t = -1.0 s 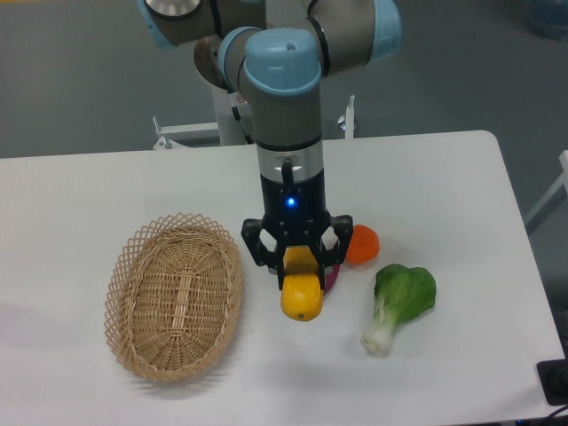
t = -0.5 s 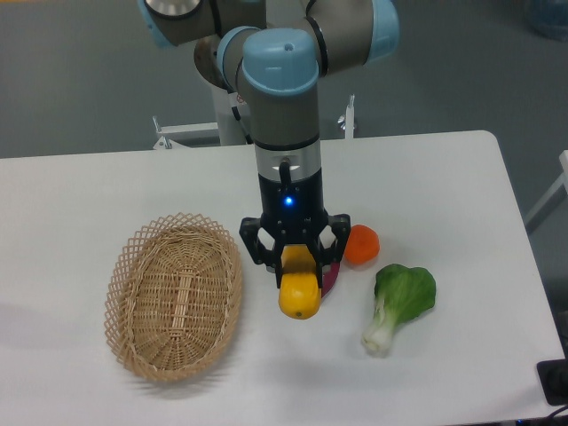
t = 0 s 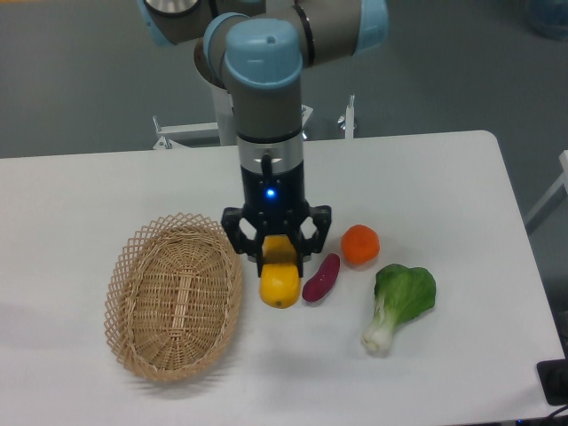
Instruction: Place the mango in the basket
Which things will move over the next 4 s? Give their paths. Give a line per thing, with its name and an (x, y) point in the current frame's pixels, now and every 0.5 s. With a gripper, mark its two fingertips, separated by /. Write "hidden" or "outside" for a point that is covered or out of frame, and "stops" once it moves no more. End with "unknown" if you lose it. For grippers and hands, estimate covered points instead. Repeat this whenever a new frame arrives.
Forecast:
yellow mango: (280, 271) (224, 271) (185, 276) (166, 280) stops
gripper: (299, 272)/(271, 272) (237, 270)/(211, 270) (189, 283)/(167, 281) (177, 289)/(156, 285) (169, 288)/(146, 283) (177, 288)/(132, 279) (201, 294)/(153, 289) (279, 265)/(230, 256) (316, 225)/(268, 207)

